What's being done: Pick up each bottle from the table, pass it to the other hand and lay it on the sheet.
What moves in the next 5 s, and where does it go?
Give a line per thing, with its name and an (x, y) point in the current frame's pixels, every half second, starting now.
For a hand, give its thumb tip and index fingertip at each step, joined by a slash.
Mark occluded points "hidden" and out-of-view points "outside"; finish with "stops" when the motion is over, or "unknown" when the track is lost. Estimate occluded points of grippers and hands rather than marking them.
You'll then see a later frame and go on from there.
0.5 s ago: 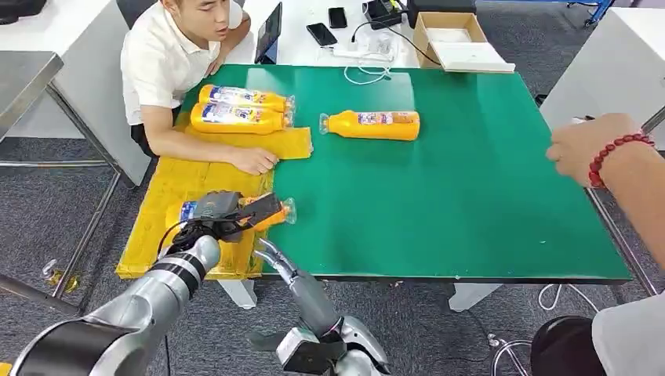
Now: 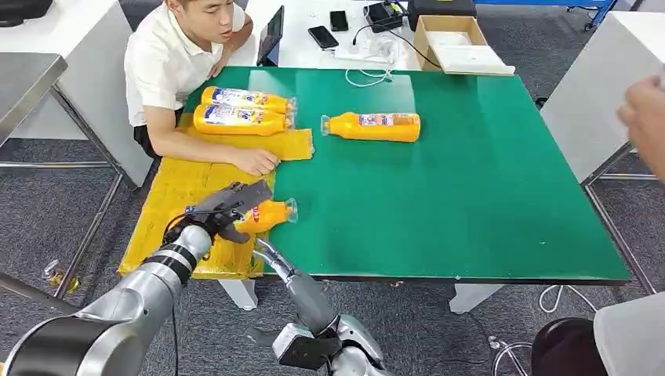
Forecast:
orange detergent bottle: (231, 218) (231, 218) (231, 218) (231, 218) (231, 218) (231, 218) (229, 189) (224, 154) (221, 141) stops
orange detergent bottle: (372, 126) (373, 125) (374, 125) (375, 125) (376, 182) (377, 214) (377, 211) stops
black round disc: hidden hidden hidden hidden hidden (640, 86) (617, 116) (605, 125) (596, 125) (588, 124) hidden
left robot hand: (247, 239)/(246, 184) (225, 232)/(194, 180) (202, 226)/(141, 176) (180, 219)/(88, 171) (182, 244)/(93, 196) (193, 254)/(110, 204) (222, 244)/(150, 186) (244, 237)/(181, 175) (254, 234)/(195, 170) (257, 232)/(200, 169) (257, 236)/(200, 172)
right robot hand: (248, 332)/(255, 250) (261, 331)/(273, 250) (275, 329)/(291, 250) (288, 327)/(310, 249) (375, 280)/(396, 217) (431, 247)/(447, 192) (419, 239)/(429, 187) (400, 237)/(405, 190) (399, 233)/(406, 191) (403, 231)/(416, 194) (401, 231)/(415, 198)
seated person's right hand: (273, 155)/(279, 162) (295, 139)/(305, 144) (316, 124)/(330, 127) (338, 108)/(355, 109) (334, 160)/(344, 167) (309, 184)/(310, 204) (268, 170)/(271, 188) (252, 145)/(259, 155) (245, 155)/(250, 163) (239, 178)/(245, 185) (238, 178)/(243, 185)
standing person's right hand: outside outside outside outside outside (641, 95)/(612, 80) (616, 124)/(585, 111) (601, 131)/(575, 118) (588, 130)/(573, 114) (579, 127)/(570, 109) (624, 116)/(616, 97)

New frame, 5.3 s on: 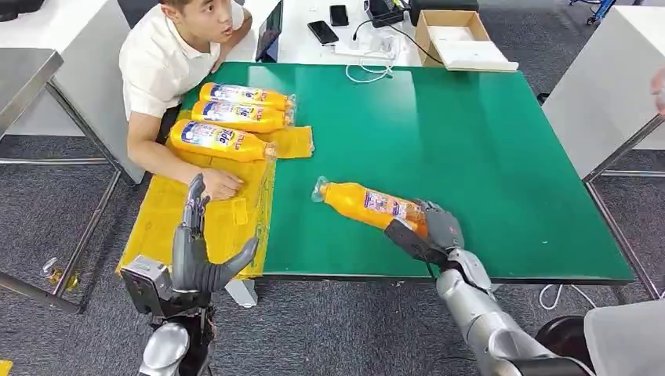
orange detergent bottle: (375, 208) (335, 214) (294, 220) (237, 245) (223, 251) (218, 253) (223, 252) (209, 246) (178, 239) (202, 233) (227, 228)
left robot hand: (256, 239)/(199, 175) (255, 258)/(206, 196) (255, 276)/(213, 218) (266, 285)/(222, 220) (261, 283)/(231, 209) (254, 272)/(230, 216) (256, 270)/(238, 221) (240, 266)/(208, 225) (210, 259)/(151, 235) (224, 254)/(190, 223) (239, 250)/(230, 211)
right robot hand: (399, 232)/(415, 200) (359, 248)/(375, 207) (319, 264)/(335, 213) (276, 283)/(283, 225) (262, 296)/(264, 236) (253, 297)/(256, 240) (249, 302)/(252, 231) (261, 309)/(277, 226) (284, 314)/(322, 230) (288, 306)/(329, 227) (293, 299)/(336, 224)
seated person's right hand: (237, 178)/(242, 185) (237, 177)/(242, 184) (237, 177)/(242, 184) (238, 177)/(243, 184) (238, 177)/(243, 184) (238, 177)/(243, 184) (238, 177)/(243, 184) (234, 172)/(236, 180) (229, 164)/(224, 173) (217, 152)/(216, 161) (205, 140)/(207, 148)

